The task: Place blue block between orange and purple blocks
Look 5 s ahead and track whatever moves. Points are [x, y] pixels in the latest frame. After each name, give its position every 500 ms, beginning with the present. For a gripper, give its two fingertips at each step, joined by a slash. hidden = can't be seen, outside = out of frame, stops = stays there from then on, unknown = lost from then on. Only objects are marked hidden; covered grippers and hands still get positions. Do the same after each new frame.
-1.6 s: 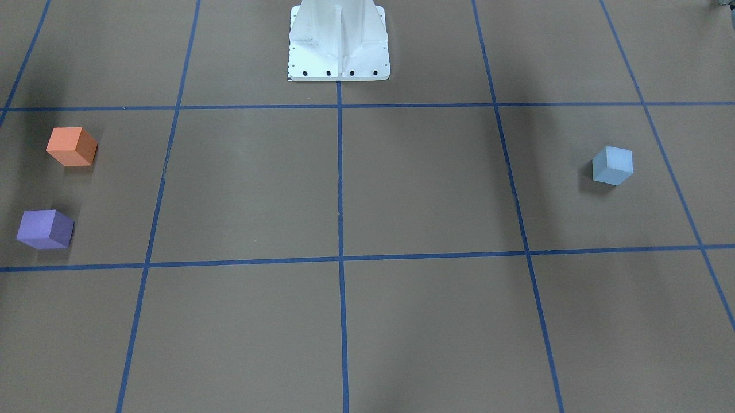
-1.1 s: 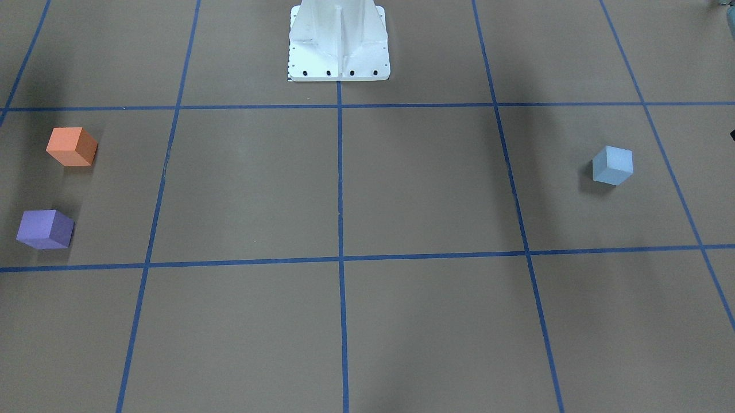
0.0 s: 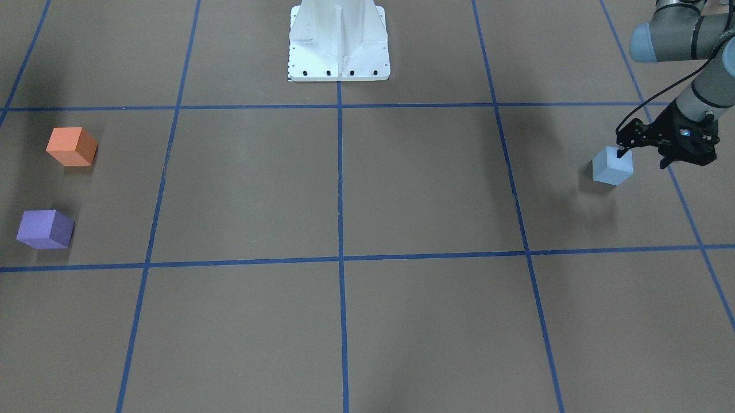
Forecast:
light blue block: [612, 165] [604, 168] [595, 171] [522, 170] [392, 168] [311, 169] [282, 170] stops
robot's left gripper: [660, 167]/[620, 156] [633, 164]/[596, 154] [624, 172]/[589, 163] [548, 177]/[526, 172] [411, 161]/[390, 157] [313, 171]/[291, 170] [293, 172]/[271, 171] [295, 171]/[266, 169] [315, 165]/[275, 164] [399, 144]/[361, 142] [477, 138]/[439, 133]
robot's right gripper: outside outside outside outside outside outside outside outside outside outside [44, 159]/outside

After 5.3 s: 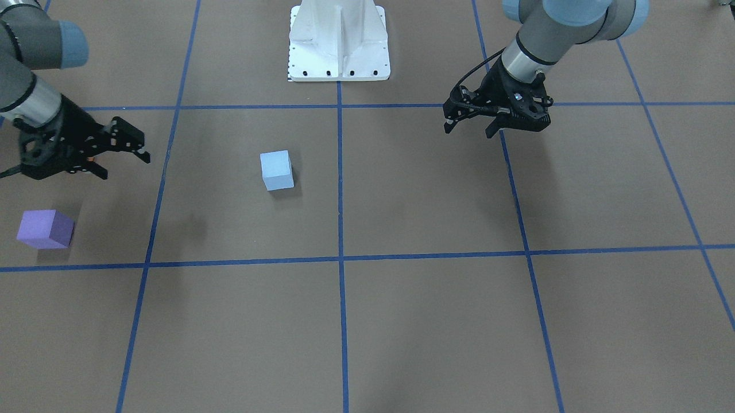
light blue block: [277, 170] [277, 170] [277, 170] [277, 170] [260, 169] [238, 169] [154, 171] [70, 172] [44, 177] [56, 183] [57, 185]
robot's right gripper: [145, 159]/[104, 173] [267, 153]/[229, 159] [292, 156]/[254, 159] [288, 165]/[250, 167] [289, 168]/[255, 171] [252, 165]/[227, 166] [135, 168]/[108, 169] [57, 165]/[30, 165] [53, 177]/[28, 175] [71, 181]/[46, 180] [75, 182]/[50, 182]

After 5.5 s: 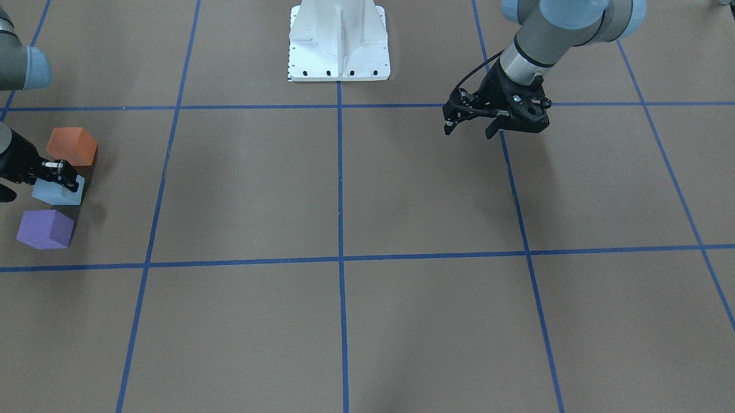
robot's left gripper: [485, 136]/[447, 132] [485, 136]/[447, 132] [484, 136]/[447, 131] [522, 129]/[484, 127] [612, 123]/[570, 118] [720, 118]/[676, 107] outside/[702, 111] stops
robot's right gripper: [73, 184]/[48, 183] [72, 184]/[47, 184] [78, 181]/[37, 181] [53, 164]/[11, 166] outside outside outside outside outside stops

